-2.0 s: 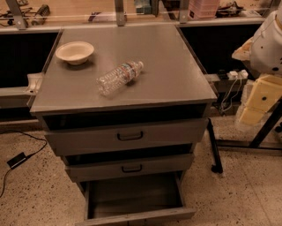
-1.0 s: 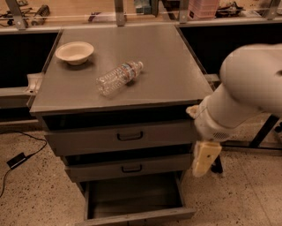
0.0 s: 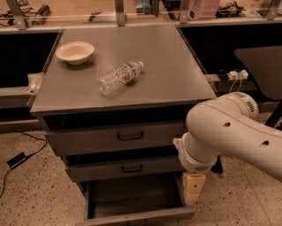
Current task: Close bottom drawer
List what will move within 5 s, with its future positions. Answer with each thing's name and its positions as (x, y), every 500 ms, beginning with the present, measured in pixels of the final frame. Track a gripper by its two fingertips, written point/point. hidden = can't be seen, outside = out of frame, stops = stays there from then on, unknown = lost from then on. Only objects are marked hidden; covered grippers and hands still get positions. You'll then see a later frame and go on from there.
robot gripper with yellow fingers: (173, 141)/(190, 204) (182, 166)/(198, 220) (179, 176)/(195, 224) (175, 178)/(190, 224) (168, 181)/(182, 224) (164, 197)/(171, 223) (163, 215)/(164, 219) (161, 219)/(162, 222) (160, 220)/(161, 223) (158, 220)/(159, 223) (157, 221)/(158, 223)

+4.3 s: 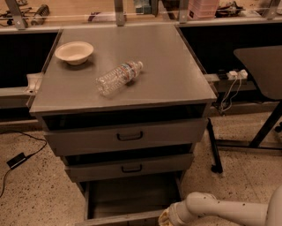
gray drawer with black handle: (135, 202) (135, 202) (135, 202) (135, 202) (135, 201) (135, 201) (134, 200) (134, 199) (134, 198) (134, 197) (134, 195)
robot gripper with yellow fingers: (159, 220)/(159, 223) (158, 221)/(158, 223) (156, 221)/(157, 223) (157, 220)/(157, 223) (157, 220)/(157, 222) (158, 219)/(158, 221) (159, 217)/(159, 220) (157, 214)/(157, 217) (155, 212)/(155, 215) (155, 210)/(155, 212) (156, 207)/(156, 209)

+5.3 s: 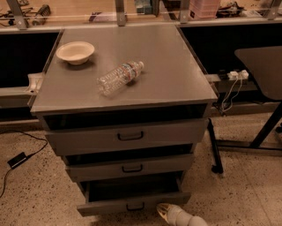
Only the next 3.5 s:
gray drawer with black handle: (134, 195) (134, 195) (134, 195) (134, 194) (133, 192) (133, 190) (133, 188) (133, 188)
robot gripper with yellow fingers: (157, 206)/(157, 208) (158, 206)/(158, 208) (159, 204)/(159, 207) (156, 203)/(156, 205) (152, 200)/(152, 203) (149, 196)/(149, 199) (148, 192)/(148, 195) (147, 192)/(147, 196)

